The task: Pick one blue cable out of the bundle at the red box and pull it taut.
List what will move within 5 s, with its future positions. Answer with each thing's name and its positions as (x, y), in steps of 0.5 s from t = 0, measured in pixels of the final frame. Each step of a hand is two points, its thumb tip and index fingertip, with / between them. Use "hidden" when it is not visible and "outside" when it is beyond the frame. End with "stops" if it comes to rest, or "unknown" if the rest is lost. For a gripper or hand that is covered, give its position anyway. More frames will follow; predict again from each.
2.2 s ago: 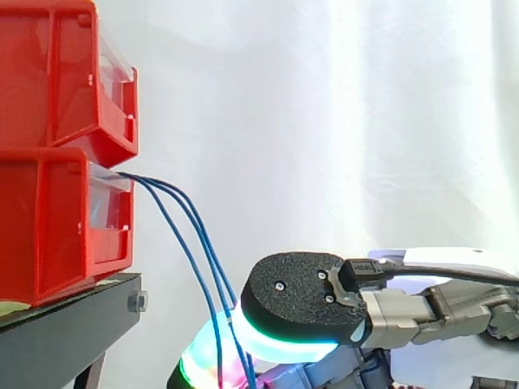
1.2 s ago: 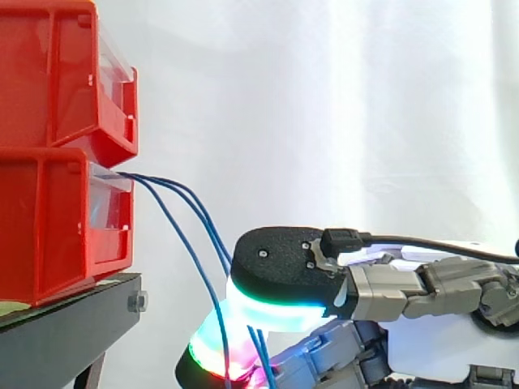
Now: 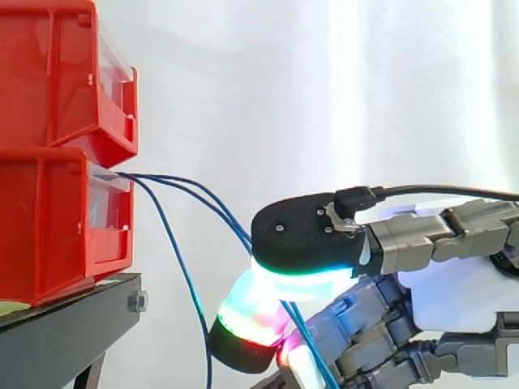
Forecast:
blue cable: (251, 243) (277, 230) (298, 213) (307, 195) (315, 181) (321, 165) (319, 158) (308, 167) (308, 169) (309, 173) (310, 174)
blue cable: (246, 246) (272, 233) (292, 217) (302, 201) (297, 213) (285, 227) (277, 232) (277, 235) (277, 235) (281, 232) (282, 232)
blue cable: (182, 265) (197, 263) stops
robot hand with glowing fingertips: (273, 287)/(261, 276) (289, 250)/(279, 245) (305, 224)/(293, 218) (313, 201)/(298, 197) (329, 212)/(306, 186) (338, 224)/(313, 179) (333, 213)/(315, 177) (322, 183)/(309, 179) (315, 173)/(308, 179) (313, 176)/(309, 180) (314, 178)/(310, 182)

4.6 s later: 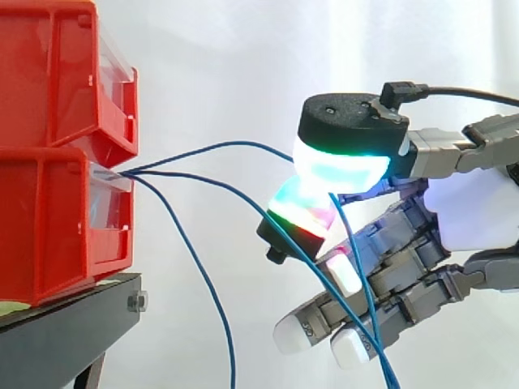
blue cable: (310, 173) (311, 174) (317, 194) (318, 195) (322, 206) (336, 236) (346, 221) (357, 206) (358, 202) (359, 198) (359, 196)
blue cable: (281, 231) (282, 232) (283, 244) (283, 244) (285, 246) (260, 256) (267, 260) (274, 263) (276, 261) (279, 259) (280, 258)
blue cable: (200, 263) (200, 263) (200, 263) (200, 263) (200, 263) (189, 267) (186, 267) stops
robot hand with glowing fingertips: (313, 177)/(309, 181) (314, 178)/(310, 182) (328, 206)/(323, 206) (331, 208)/(325, 208) (337, 221)/(332, 220) (392, 269)/(381, 268) (412, 254)/(399, 253) (431, 240)/(417, 238) (428, 234)/(413, 234) (425, 228)/(410, 229) (423, 225)/(409, 227)

